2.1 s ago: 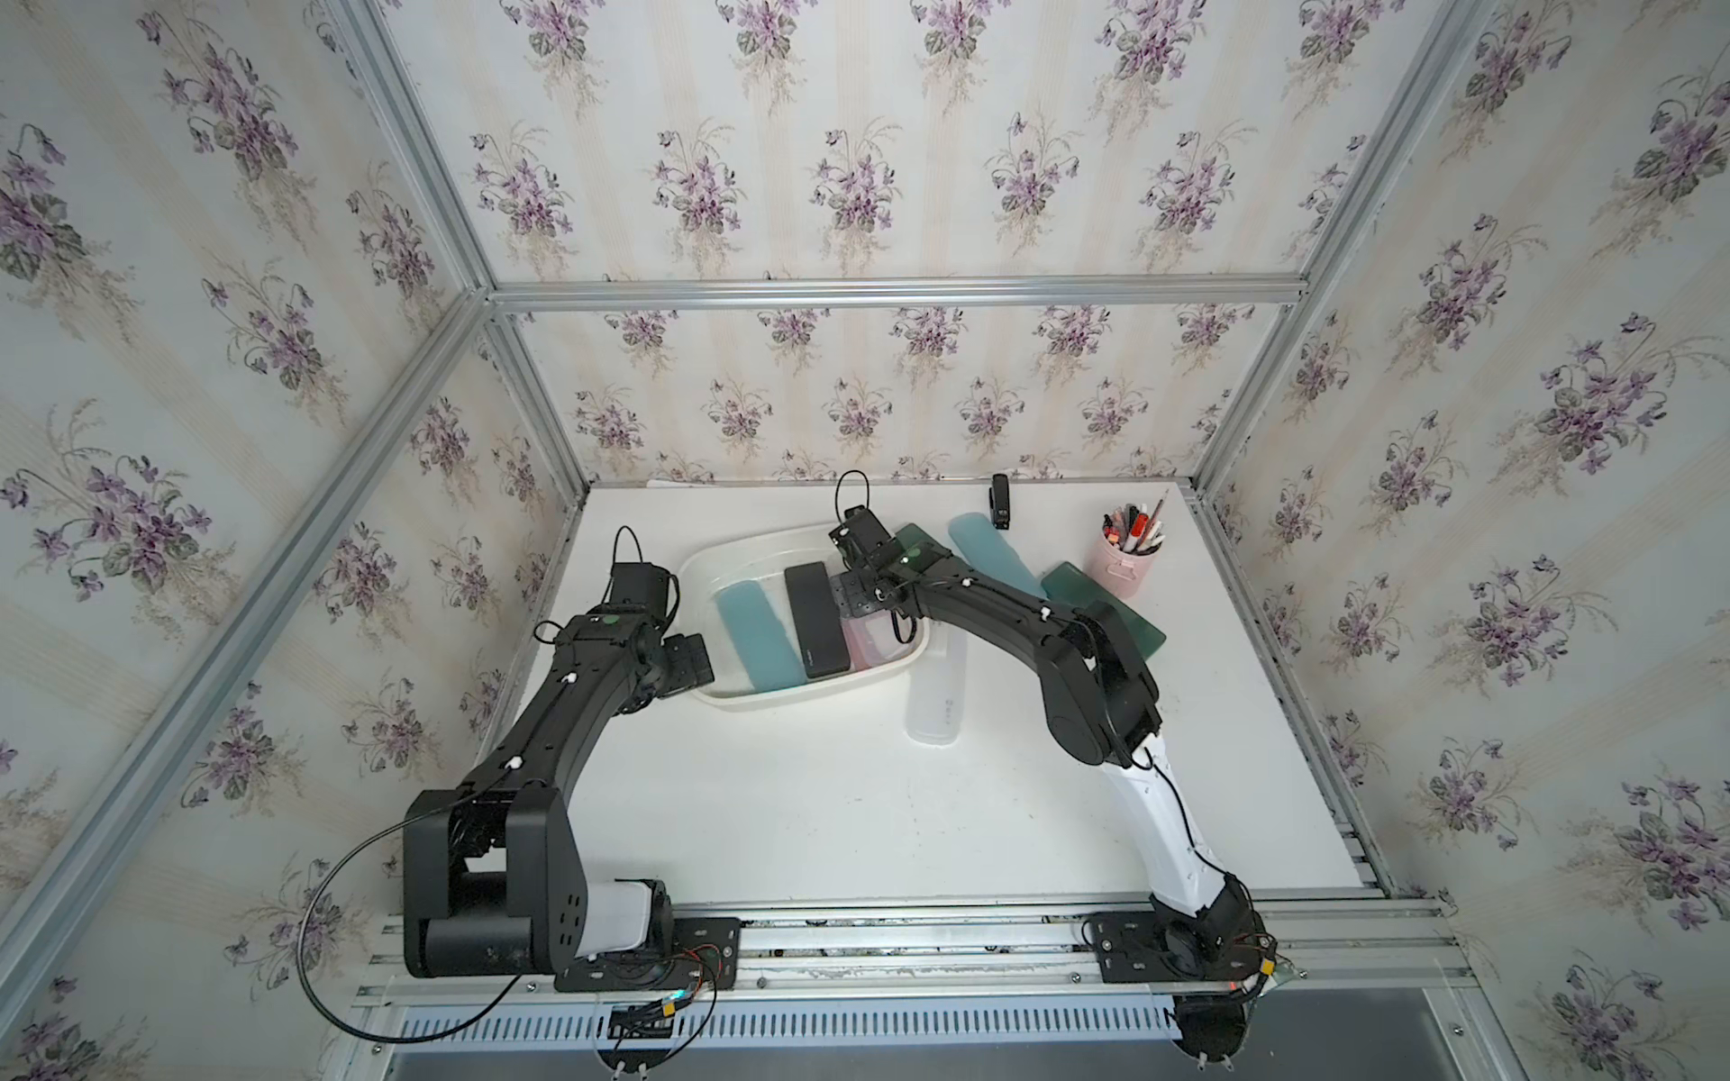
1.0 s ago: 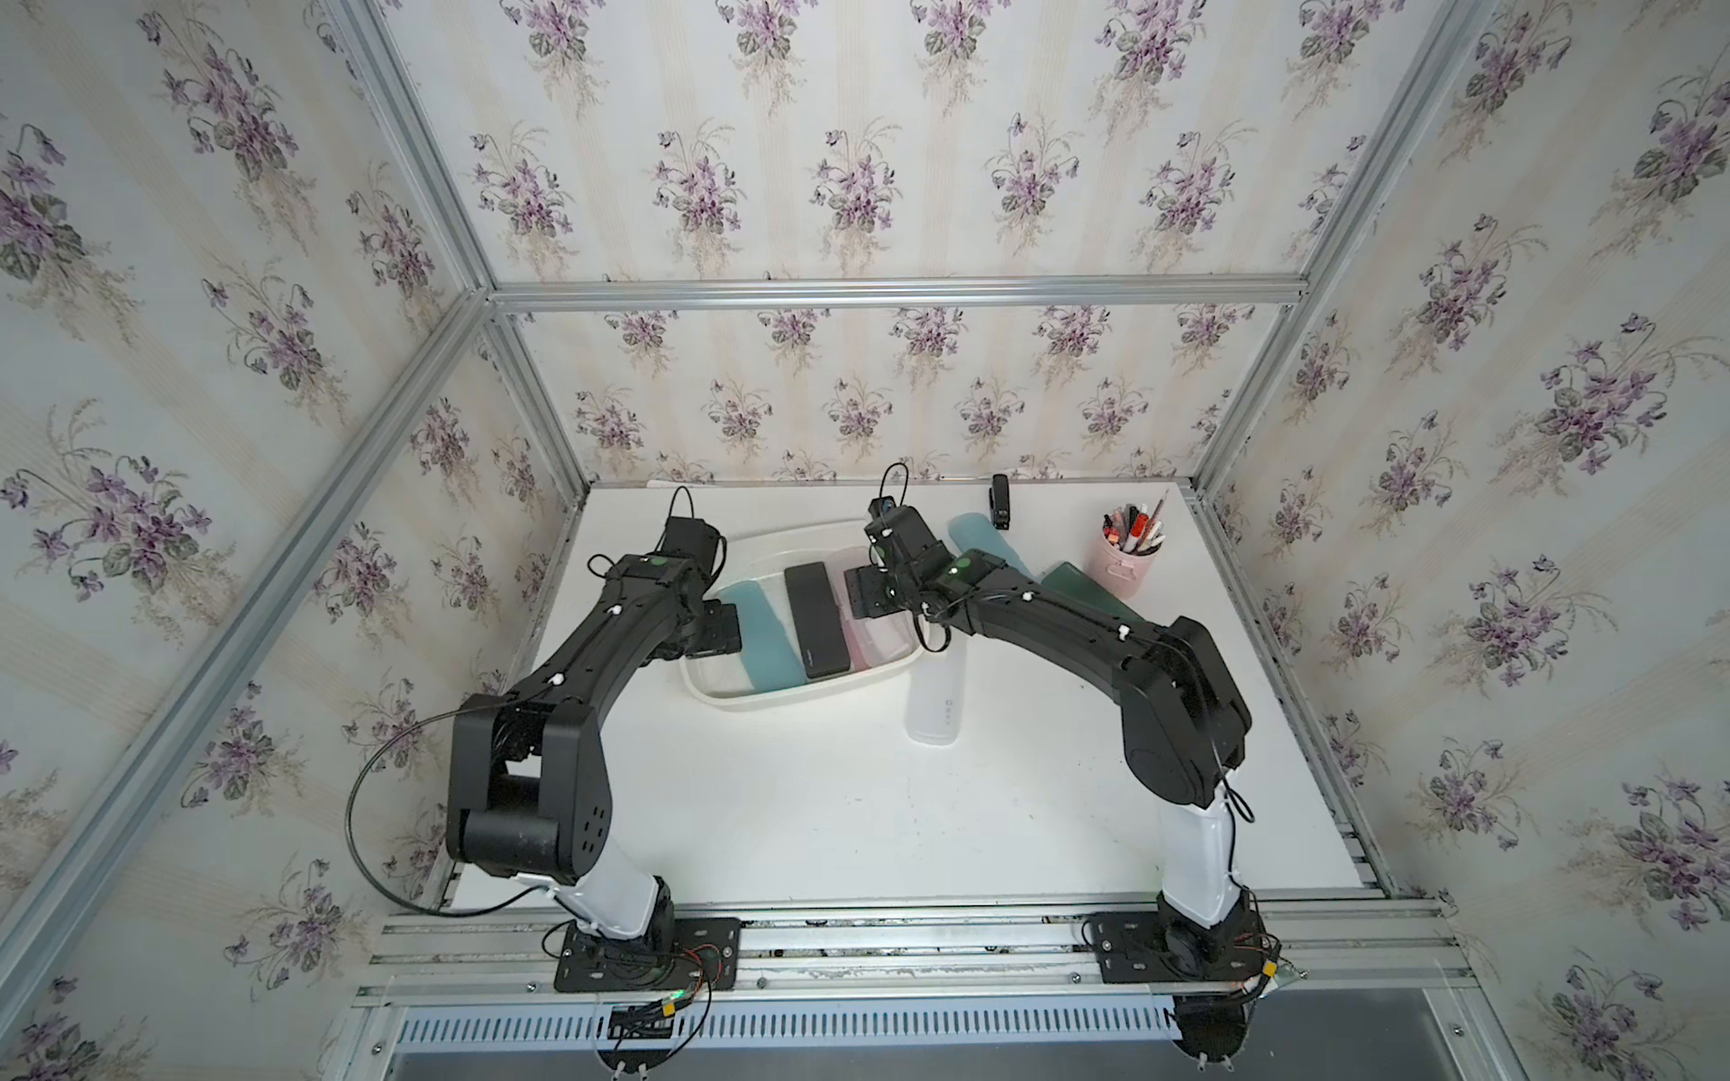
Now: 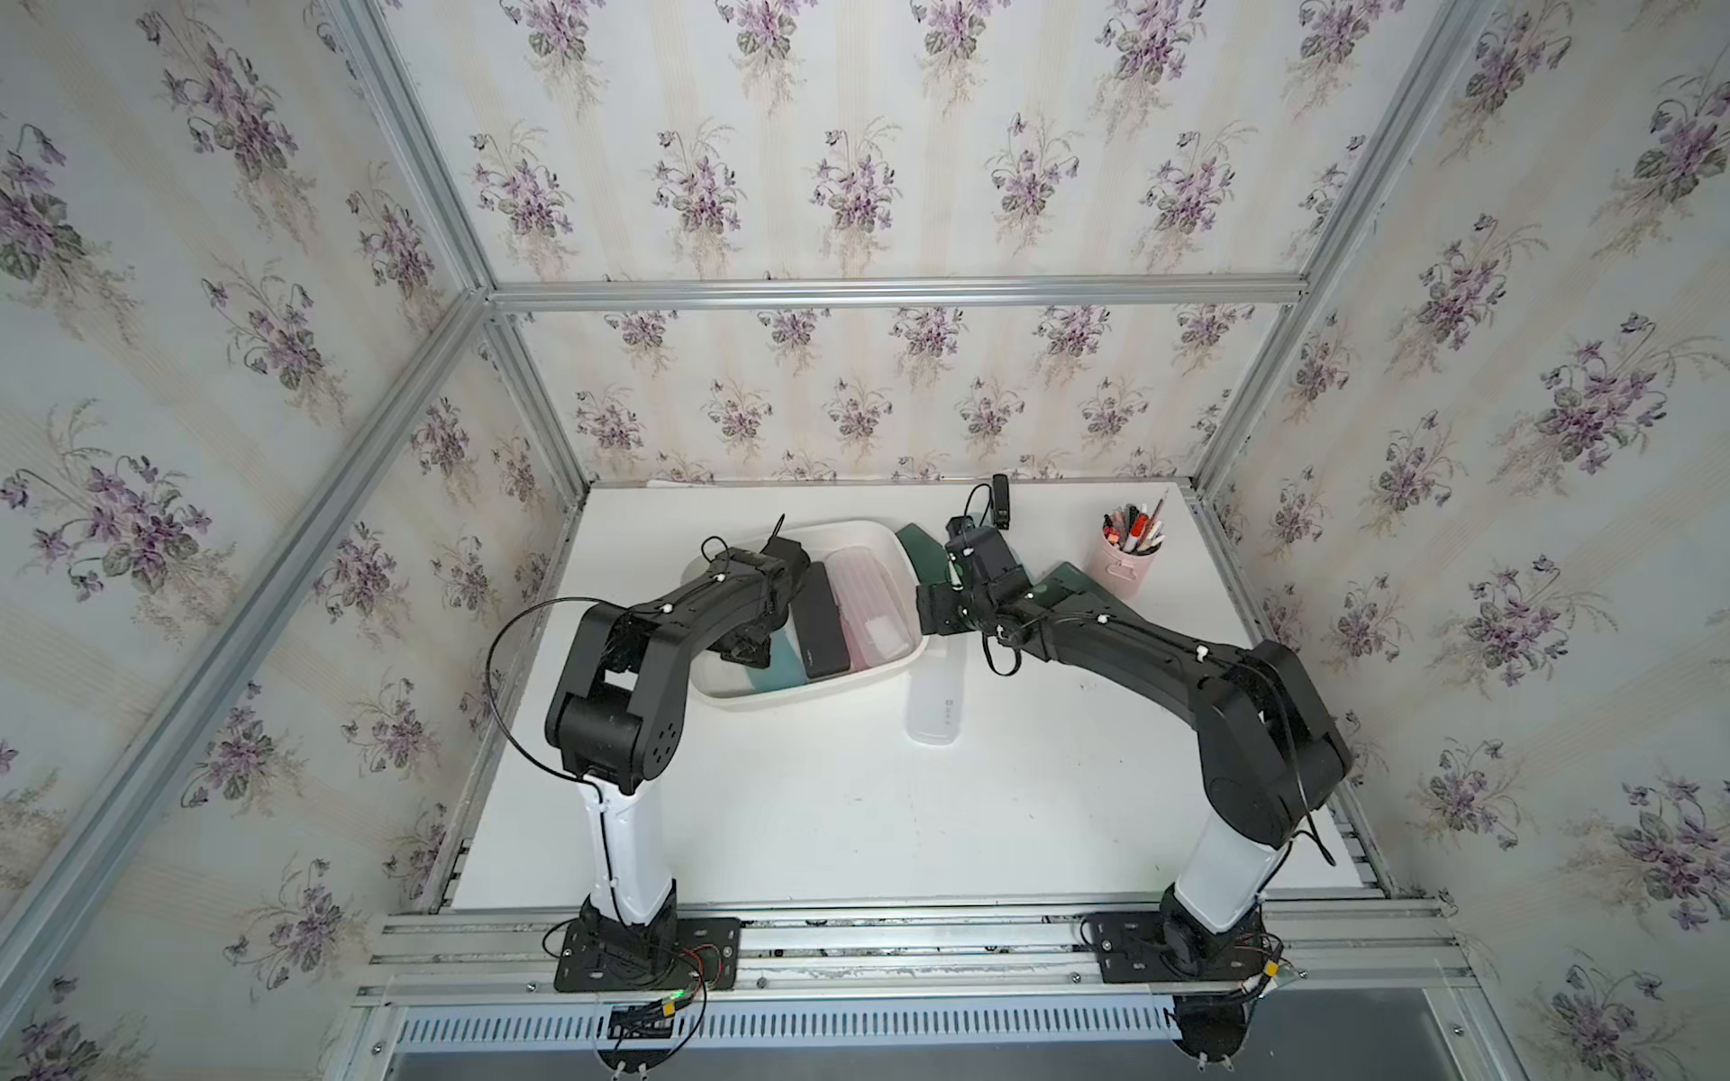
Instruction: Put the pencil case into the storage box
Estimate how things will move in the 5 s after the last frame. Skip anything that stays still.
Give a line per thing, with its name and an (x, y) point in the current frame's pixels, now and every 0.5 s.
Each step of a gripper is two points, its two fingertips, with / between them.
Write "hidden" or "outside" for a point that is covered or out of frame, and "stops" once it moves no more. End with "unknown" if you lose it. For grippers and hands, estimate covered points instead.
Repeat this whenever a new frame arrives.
teal pencil case: (760, 635) (760, 635) (760, 635) (758, 635) (757, 635) (771, 632) (778, 632) (778, 632) (778, 632) (784, 631) (794, 627)
robot's left gripper: (672, 643)/(731, 656) (682, 623)/(739, 637) (697, 613)/(757, 625) (734, 641)/(789, 634) (724, 652)/(778, 635) (748, 631)/(803, 617) (725, 612)/(786, 599) (733, 619)/(745, 617) (737, 634)/(742, 633) (754, 623)/(759, 622) (745, 624)/(771, 618)
robot's right gripper: (920, 603)/(973, 595) (926, 609)/(980, 601) (938, 607)/(993, 601) (948, 611)/(1003, 604) (958, 610)/(1013, 603) stops

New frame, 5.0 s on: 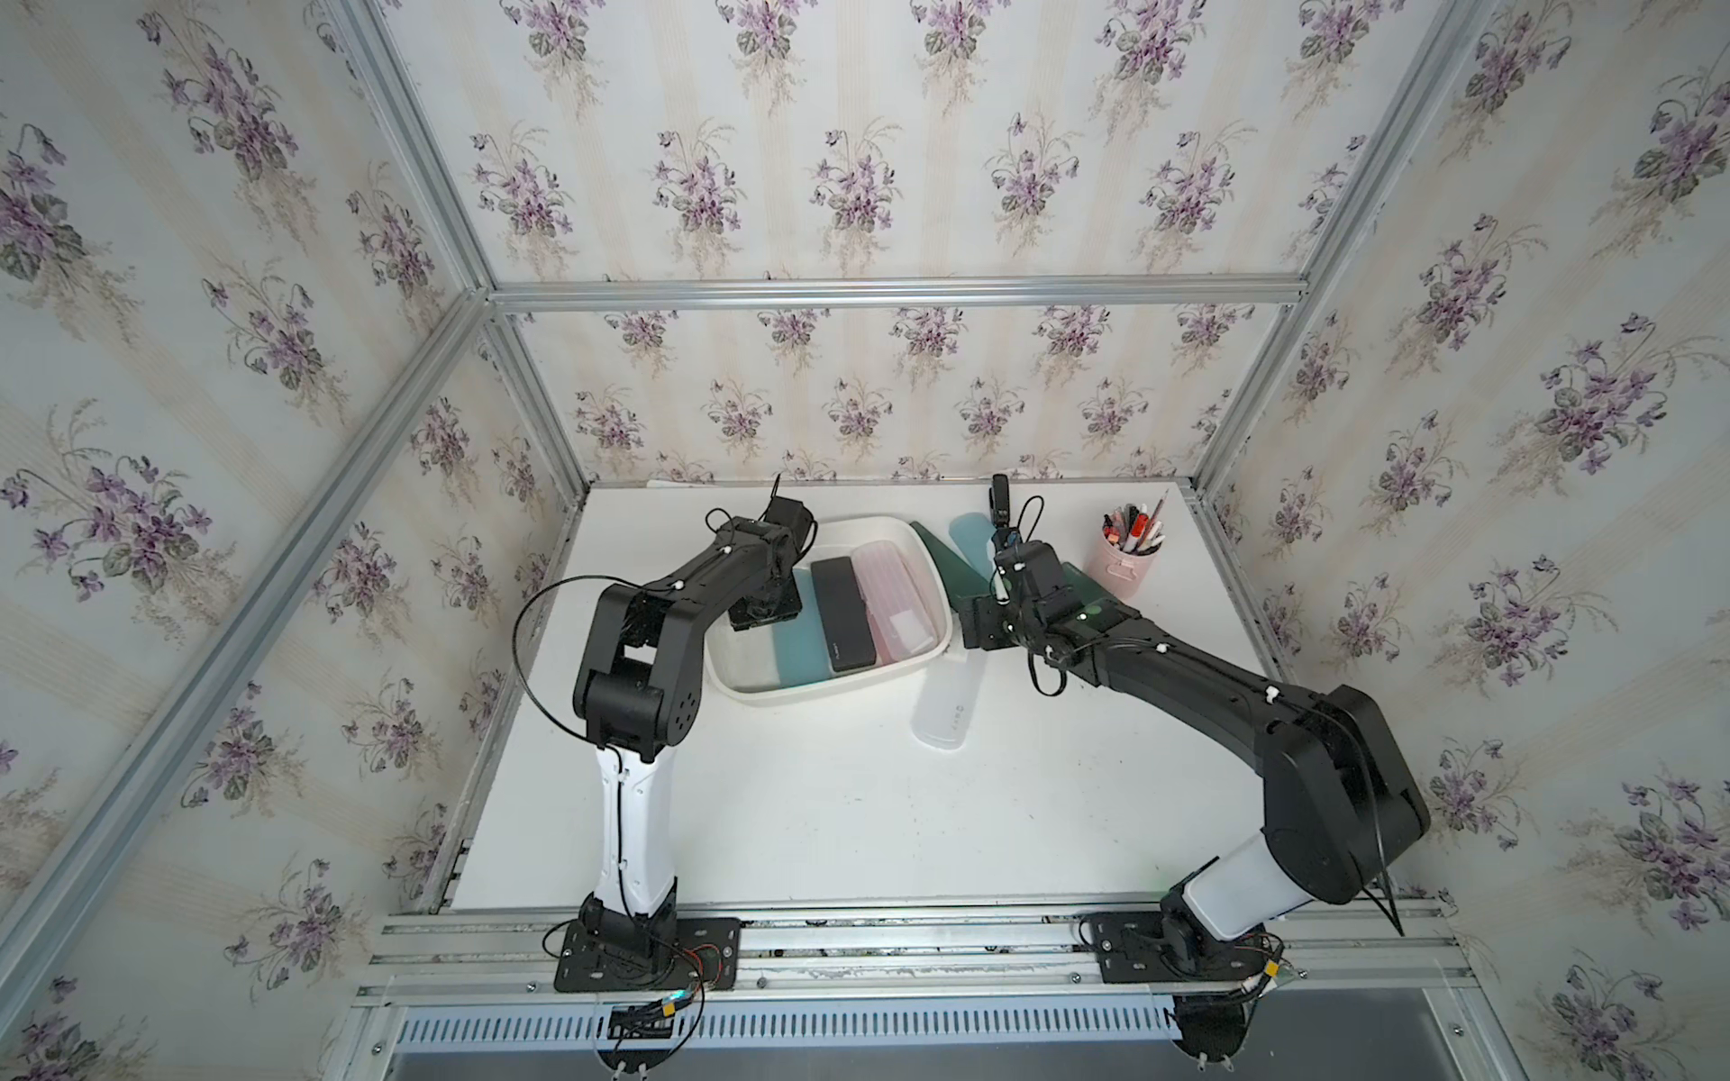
translucent white pencil case: (954, 684) (954, 684) (954, 684) (954, 684) (954, 684) (954, 684) (954, 684) (954, 684) (960, 685) (977, 686) (992, 686)
robot's left gripper: (743, 622)/(772, 615) (686, 620)/(753, 603) (649, 670)/(721, 652) (625, 686)/(699, 664) (626, 694)/(699, 671) (625, 696)/(698, 674) (623, 699)/(695, 676) (627, 699)/(698, 677) (633, 698)/(703, 676) (637, 698)/(707, 675) (724, 694)/(794, 673)
robot's right gripper: (963, 614)/(1019, 606) (1001, 633)/(1063, 641) (951, 679)/(1015, 689) (958, 631)/(1024, 643) (942, 579)/(1003, 583) (912, 629)/(973, 627) (952, 602)/(1013, 608) (956, 682)/(1018, 690) (918, 693)/(981, 703) (977, 723)/(1041, 728) (998, 692)/(1066, 690)

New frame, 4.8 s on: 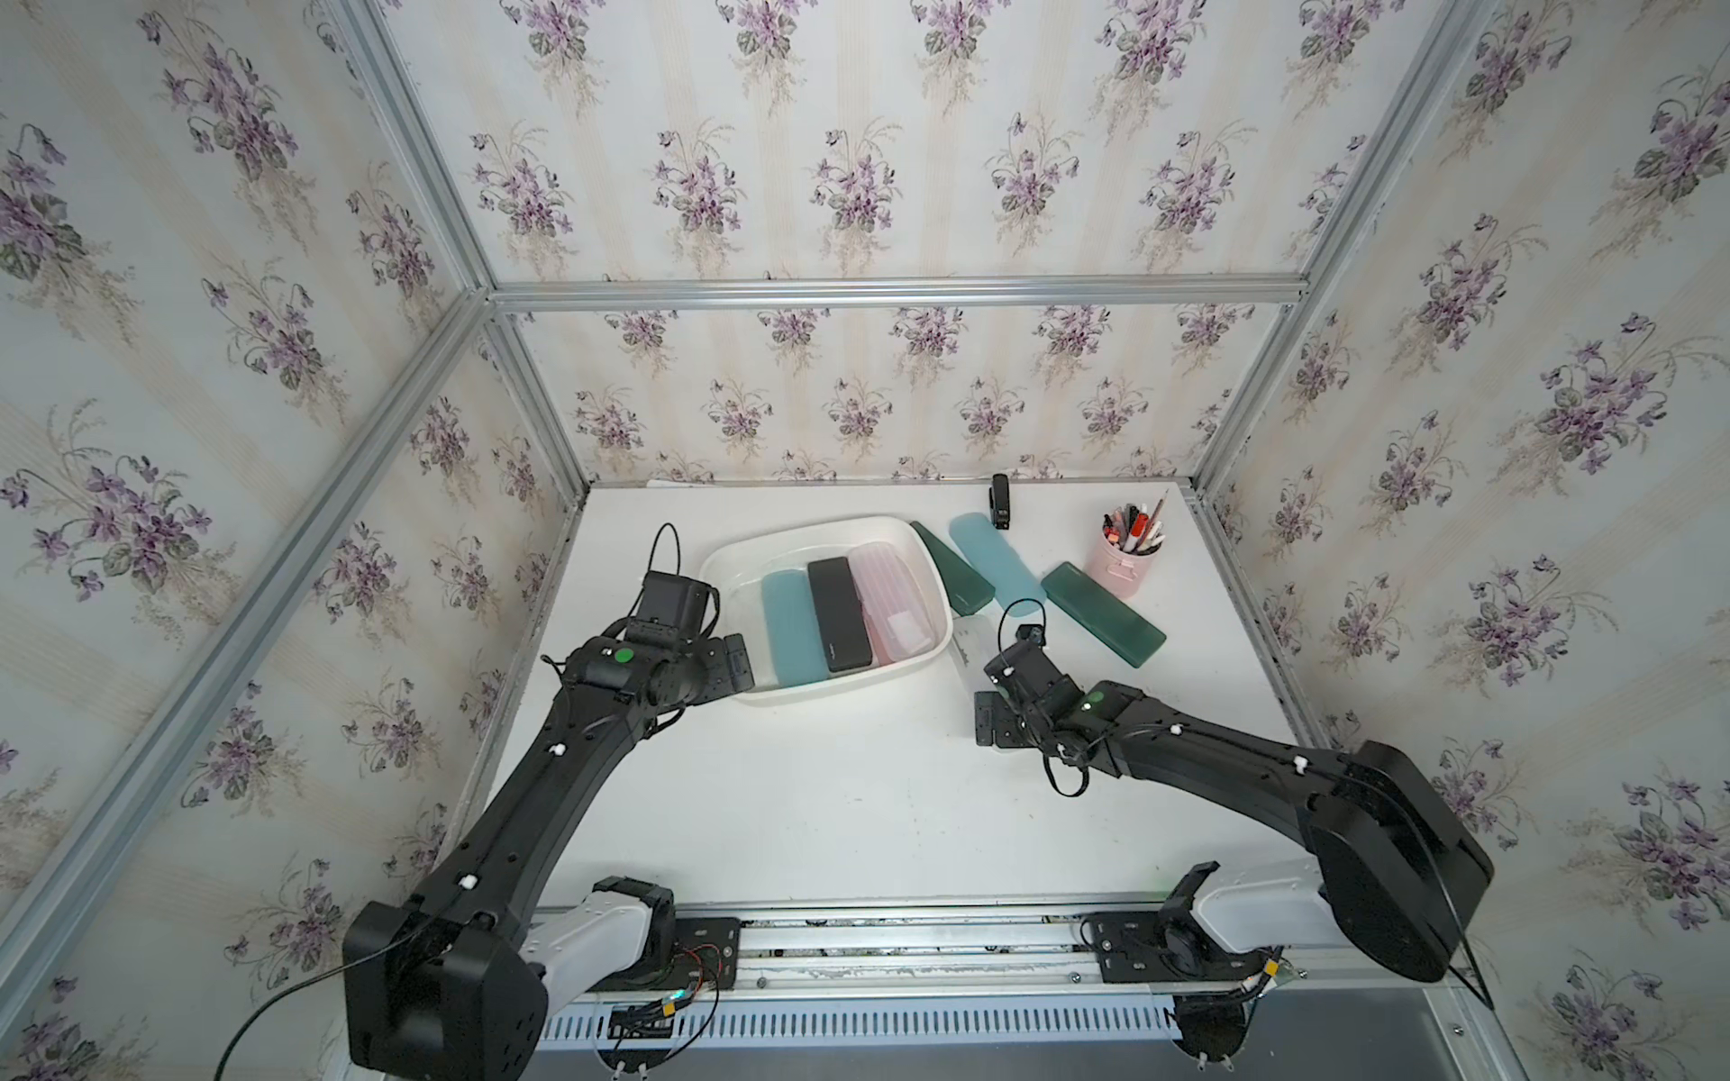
translucent white pencil case: (992, 686) (992, 686) (992, 686) (992, 686) (992, 689) (992, 689) (993, 686) (1003, 678) hidden (943, 751) (943, 757)
robot's left gripper: (671, 689)/(741, 668) (830, 688)/(901, 672) (956, 688)/(1024, 674) (975, 707)/(1038, 695) (965, 716)/(1024, 705) (967, 713)/(1024, 706) (958, 716)/(1013, 717) (977, 684)/(1035, 694) (957, 640)/(1020, 654) (937, 605)/(1001, 620) (899, 707)/(964, 737)
robot's right gripper: (983, 712)/(1051, 711) (1038, 675)/(1105, 683) (1078, 656)/(1141, 681) (1090, 656)/(1151, 686) (1100, 653)/(1160, 684) (1120, 639)/(1181, 674) (1116, 635)/(1175, 672) (1104, 637)/(1163, 671) (1089, 644)/(1144, 678) (1081, 653)/(1135, 685) (1077, 657)/(1131, 688)

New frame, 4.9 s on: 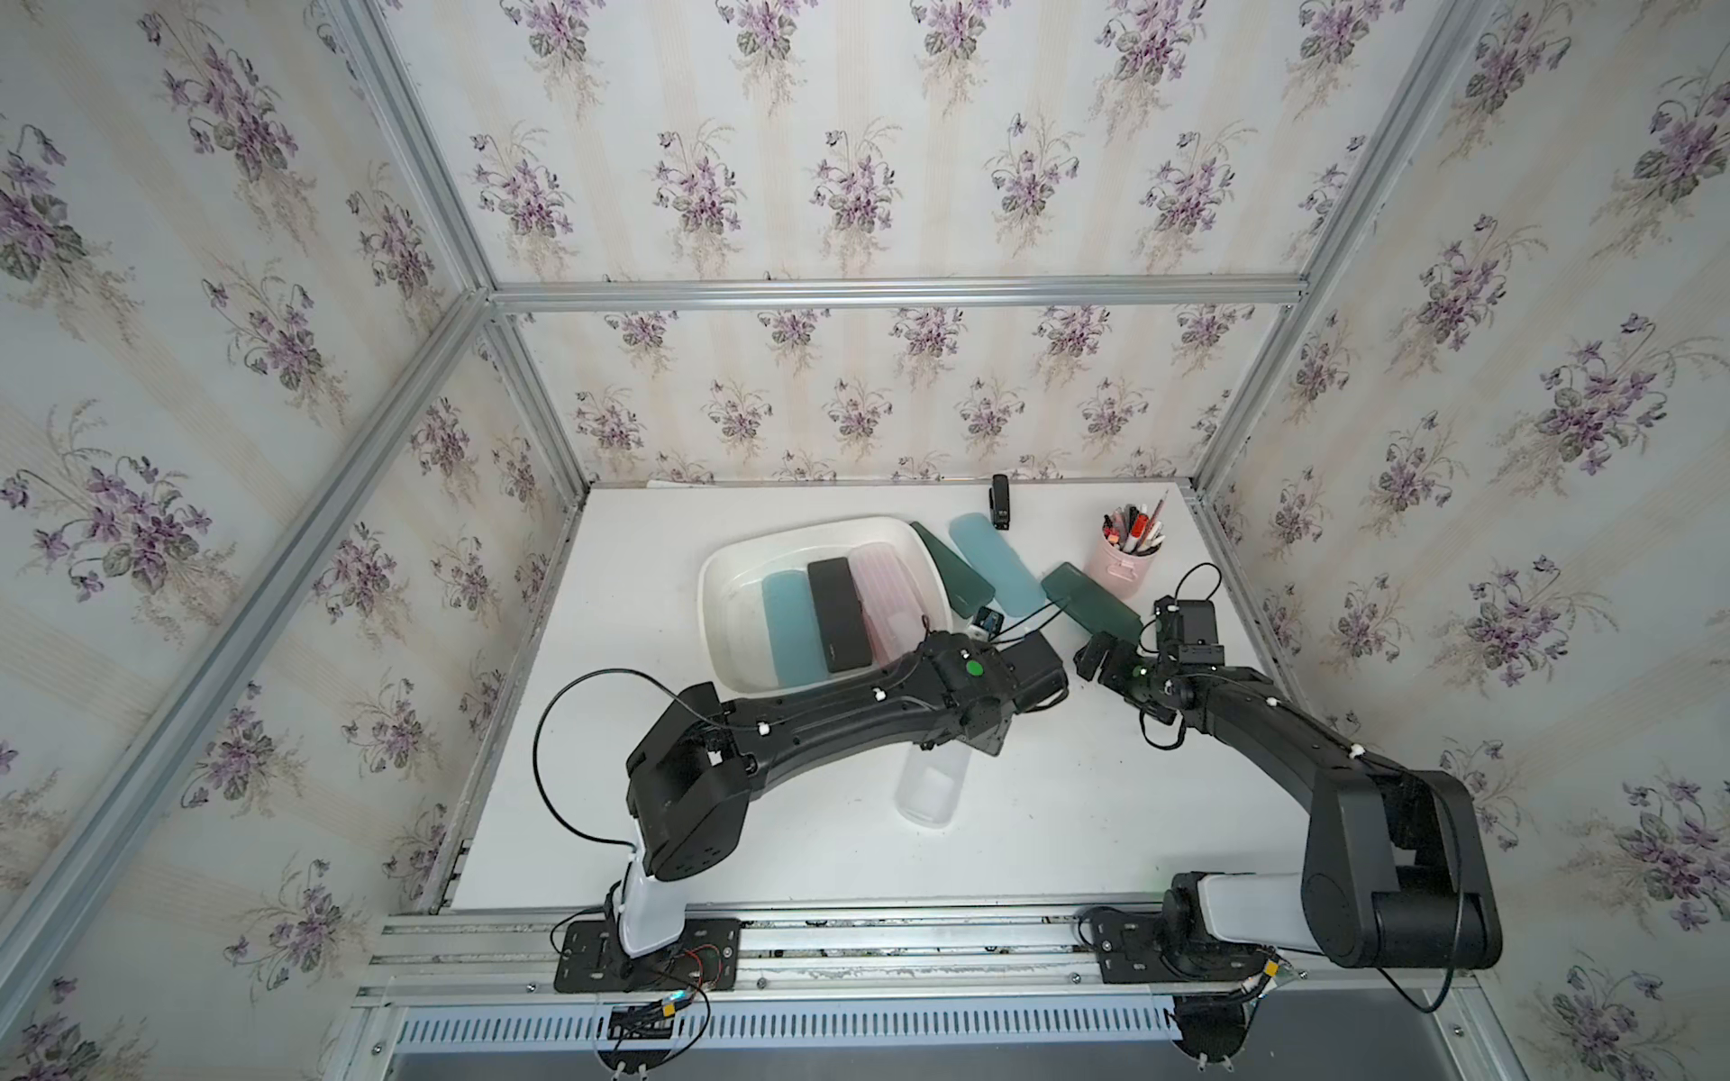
translucent white pencil case: (943, 757) (943, 757) (941, 757) (948, 754) (944, 767) (946, 749) (812, 622) (778, 621) (759, 624) stops
robot's left gripper: (909, 682)/(976, 712) (920, 727)/(984, 757) (906, 735)/(969, 761) (926, 728)/(981, 750) (923, 732)/(973, 754) (924, 705)/(977, 734) (778, 586)/(834, 586) (742, 604)/(790, 599) (727, 604)/(774, 602) stops

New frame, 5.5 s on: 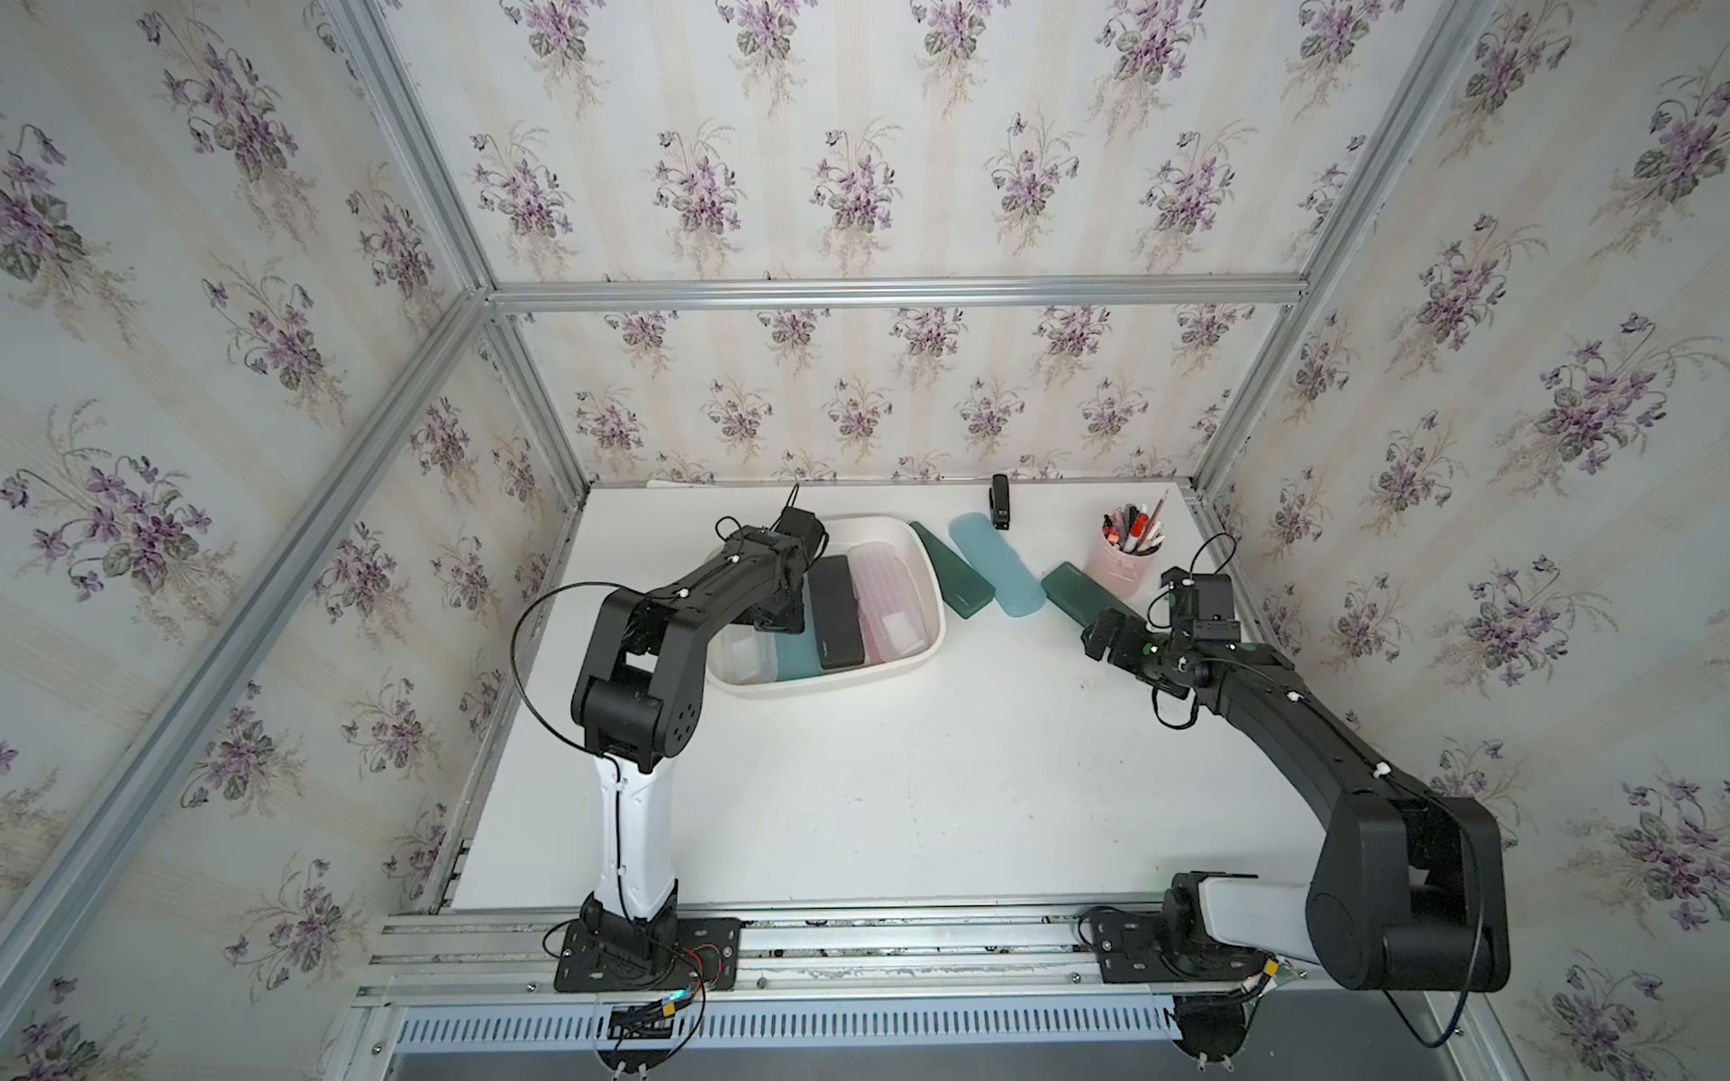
translucent white pencil case: (749, 624) (749, 624) (749, 624) (749, 624) (749, 624) (738, 626) (728, 628) stops
white storage box: (819, 605) (819, 605) (819, 605) (819, 605) (819, 605) (809, 607) (798, 610) stops
teal pencil case: (792, 622) (792, 622) (792, 622) (792, 622) (792, 622) (783, 624) (773, 626) stops
black pencil case: (835, 611) (835, 611) (835, 611) (835, 611) (835, 611) (827, 613) (819, 615) stops
pink pencil case: (884, 603) (884, 603) (884, 603) (884, 603) (884, 603) (876, 606) (867, 609) stops
robot's left gripper: (712, 620)/(772, 624) (701, 606)/(766, 606) (636, 644)/(705, 621) (630, 674)/(694, 643) (630, 675)/(692, 644) (632, 671)/(694, 642) (637, 674)/(698, 645) (625, 674)/(686, 640) (639, 686)/(695, 652) (660, 674)/(690, 654) (665, 642)/(679, 633)
robot's right gripper: (1085, 634)/(1142, 662) (1067, 609)/(1125, 630) (901, 556)/(936, 552) (783, 598)/(800, 591) (779, 620)/(796, 614) (755, 622)/(787, 610) (737, 631)/(768, 619) (724, 642)/(753, 632) (715, 641)/(742, 634) (704, 640)/(729, 636) (755, 641)/(785, 636)

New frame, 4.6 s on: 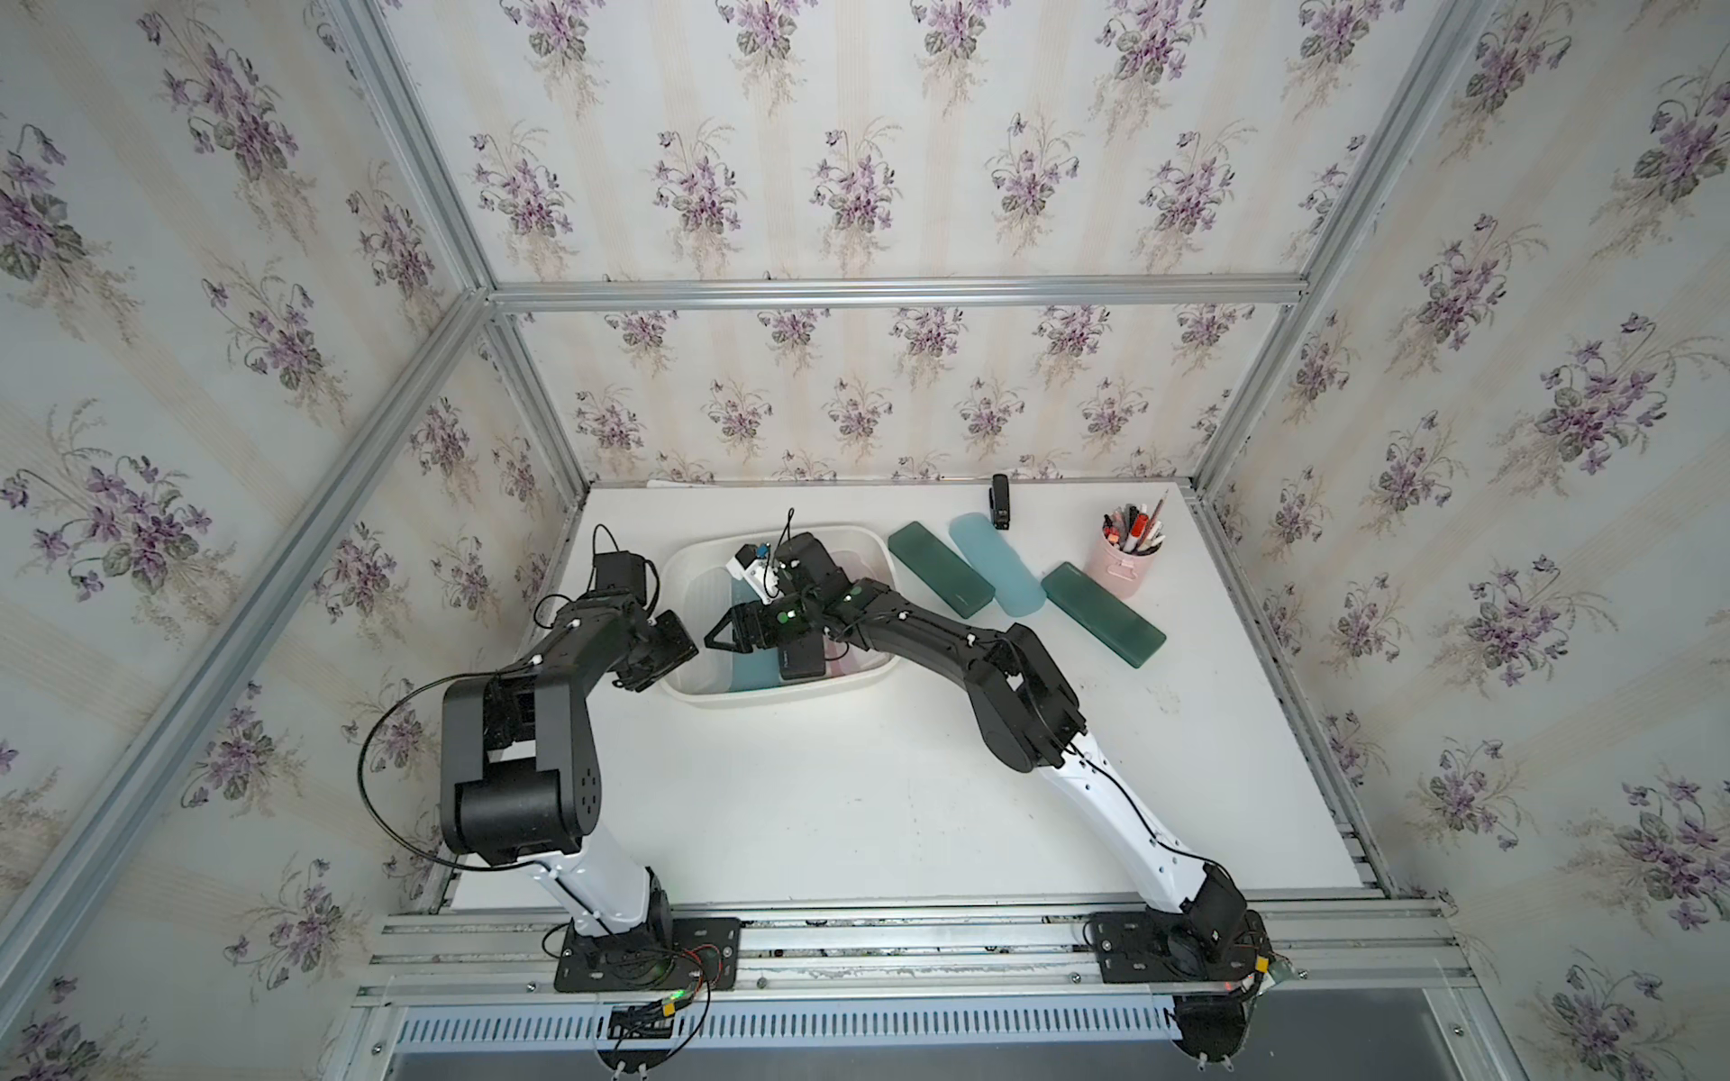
translucent white pencil case: (705, 632) (718, 625) (741, 626) (762, 627) stops
white storage box: (778, 613) (789, 608) (812, 607) (833, 605) stops
teal pencil case: (752, 630) (764, 625) (786, 624) (805, 624) stops
black pencil case: (800, 622) (808, 617) (829, 613) (849, 611) stops
pink pencil case: (849, 613) (856, 608) (879, 605) (900, 603) stops
robot's left gripper: (660, 671)/(690, 651) (671, 642)/(682, 635) (705, 646)/(713, 642) (721, 645)/(729, 642) stops
robot's right gripper: (707, 641)/(733, 636) (762, 644)/(793, 640) (783, 650)/(815, 644) (770, 624)/(802, 618) (754, 639)/(781, 633) (752, 636)/(767, 633) (745, 635)/(764, 633) (742, 635)/(767, 632) (740, 633)/(773, 630) (759, 633)/(773, 633) (772, 630)/(781, 630)

